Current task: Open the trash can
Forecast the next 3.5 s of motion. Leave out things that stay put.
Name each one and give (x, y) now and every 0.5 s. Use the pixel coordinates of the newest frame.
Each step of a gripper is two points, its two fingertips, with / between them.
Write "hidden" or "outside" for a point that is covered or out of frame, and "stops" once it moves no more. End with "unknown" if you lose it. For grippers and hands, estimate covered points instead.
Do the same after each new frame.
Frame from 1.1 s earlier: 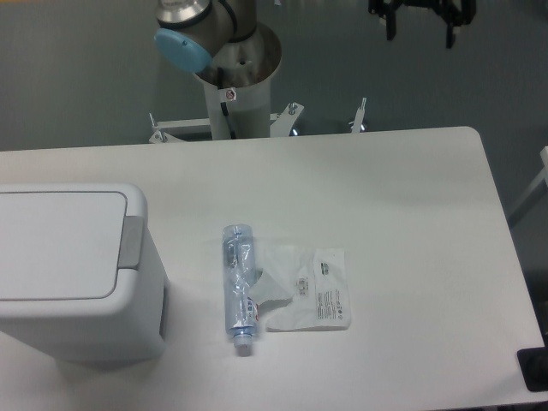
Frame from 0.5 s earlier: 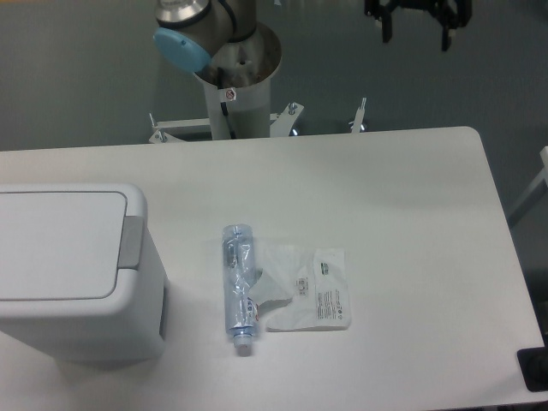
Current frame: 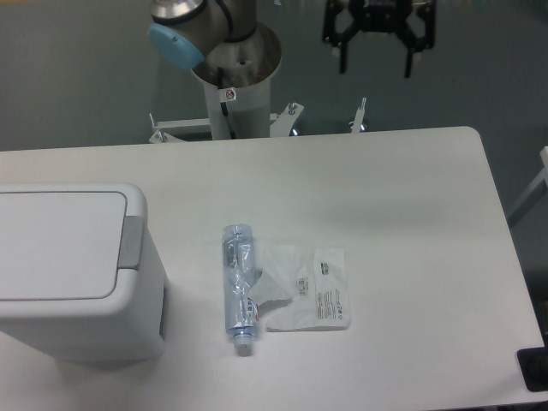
white trash can lid: (60, 245) (60, 245) (60, 245) (60, 245) (60, 245) (60, 245) (39, 228) (13, 207)
gripper: (410, 74)/(350, 69) (323, 131)/(260, 129) (256, 203)/(188, 203) (216, 240)/(147, 239) (212, 244)/(145, 245) (204, 244)/(138, 244) (203, 247)/(137, 247) (206, 248)/(141, 249)

